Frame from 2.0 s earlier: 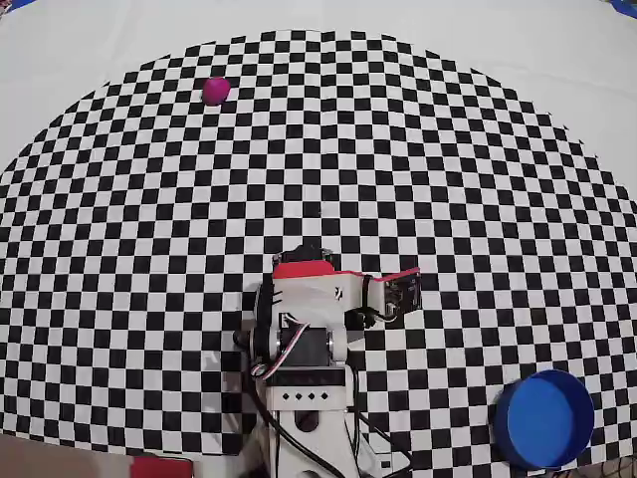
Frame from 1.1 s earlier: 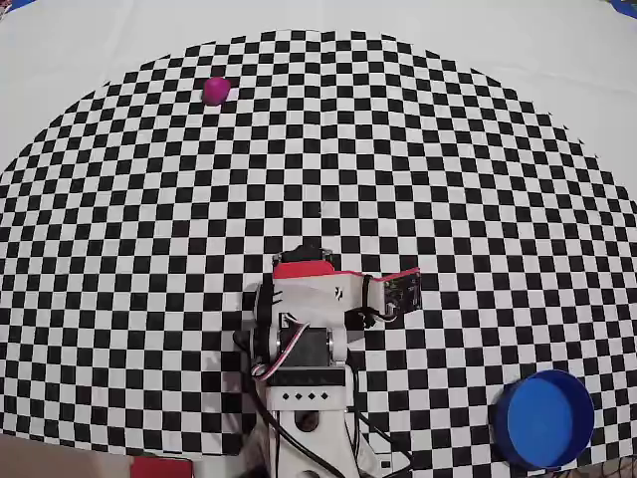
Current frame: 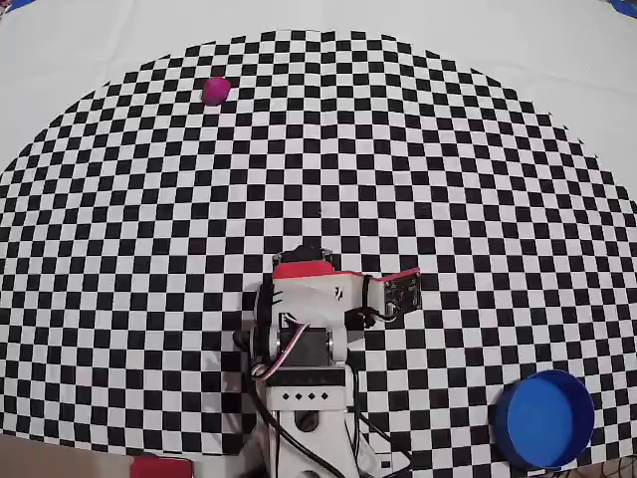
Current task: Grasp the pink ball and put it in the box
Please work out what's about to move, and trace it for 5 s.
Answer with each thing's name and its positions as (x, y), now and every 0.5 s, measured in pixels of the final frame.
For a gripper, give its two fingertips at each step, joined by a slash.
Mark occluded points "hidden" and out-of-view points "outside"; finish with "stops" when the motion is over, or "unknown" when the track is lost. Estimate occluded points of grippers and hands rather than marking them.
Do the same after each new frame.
gripper: (315, 224)/(315, 224) (315, 224)/(315, 224) (314, 224)/(314, 224) (314, 224)/(314, 224) (313, 205)/(313, 205) (311, 166)/(311, 165) (309, 126)/(309, 126) (308, 110)/(308, 109) (313, 109)/(313, 108) (319, 103)/(318, 103) (321, 103)/(277, 107)

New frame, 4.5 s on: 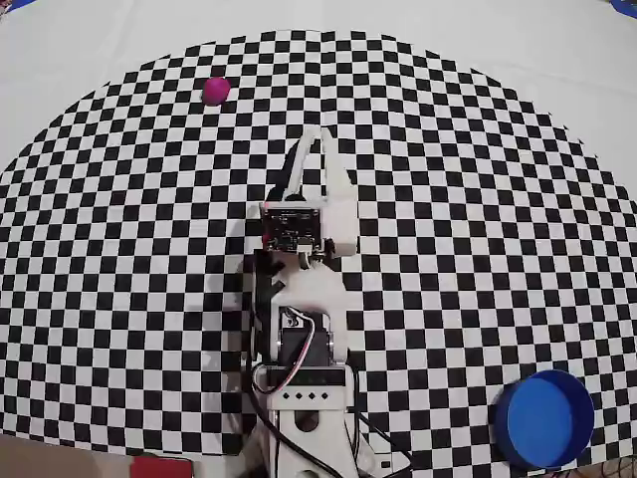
gripper: (321, 102)/(320, 102) (321, 103)/(269, 108) (325, 108)/(250, 113) (319, 111)/(245, 117) (294, 114)/(222, 126) (253, 121)/(184, 142) (234, 128)/(167, 153) (233, 131)/(167, 156) (233, 132)/(169, 157) (231, 122)/(166, 145) (235, 130)/(171, 150)

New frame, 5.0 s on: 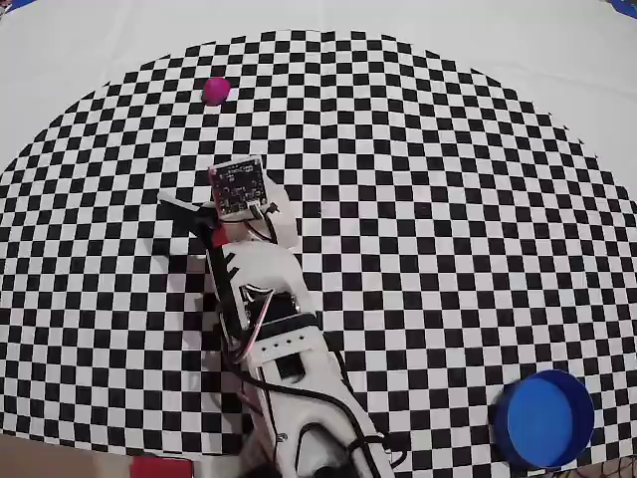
gripper: (235, 130)/(171, 150) (231, 115)/(168, 134) (228, 106)/(167, 123) (226, 101)/(167, 118) (229, 97)/(171, 112) (232, 92)/(175, 106) (233, 84)/(177, 98) (236, 75)/(181, 88) (240, 68)/(187, 79) (244, 61)/(191, 71) (248, 58)/(196, 67)

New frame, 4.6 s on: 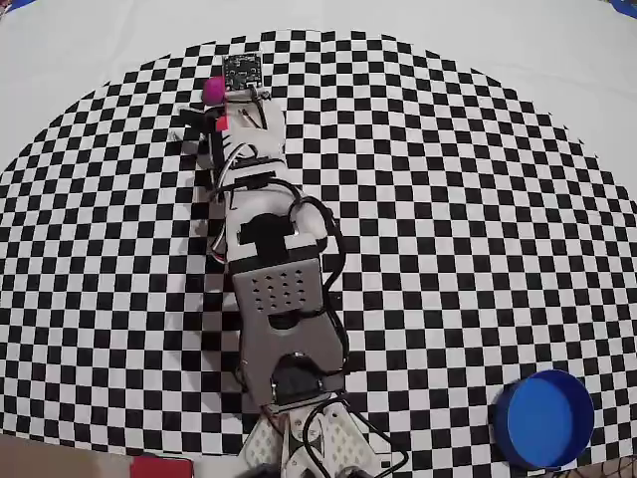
gripper: (246, 60)/(194, 70) (246, 57)/(195, 66) (246, 55)/(195, 65) (241, 49)/(191, 59) (237, 45)/(187, 55) (237, 44)/(188, 54) (237, 45)/(188, 55) (237, 47)/(189, 57) (238, 48)/(190, 58) (237, 43)/(189, 53) (236, 42)/(189, 52)

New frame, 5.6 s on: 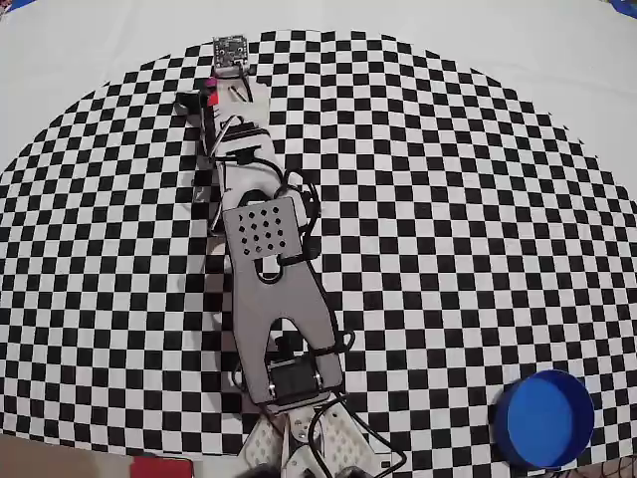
gripper: (237, 48)/(191, 58) (237, 46)/(190, 56) (237, 46)/(191, 56) (237, 45)/(190, 55) (237, 44)/(196, 53) (237, 44)/(202, 51) (237, 45)/(203, 52) (238, 47)/(203, 54) (233, 48)/(214, 52) (233, 48)/(218, 52) (233, 44)/(217, 47)

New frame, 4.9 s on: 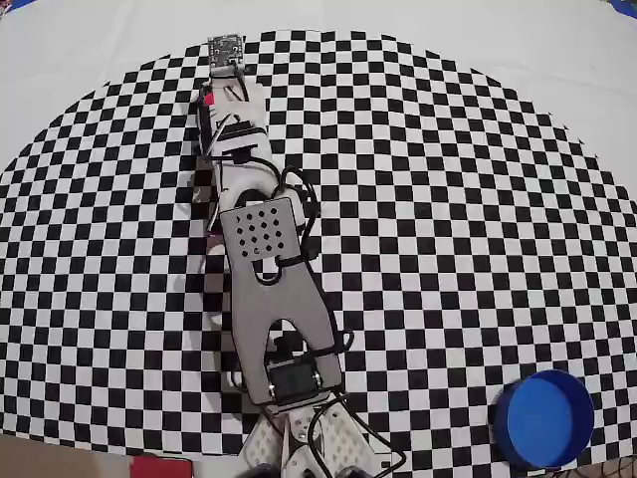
pink ball: hidden hidden hidden hidden hidden hidden hidden hidden hidden (432, 127) (463, 156)
gripper: (233, 48)/(217, 51) (229, 25)/(213, 29) (227, 9)/(210, 13) outside/(215, 2) outside outside (349, 17)/(325, 15) (378, 30)/(354, 27) (406, 44)/(382, 38) (470, 86)/(447, 76) (504, 117)/(481, 105)

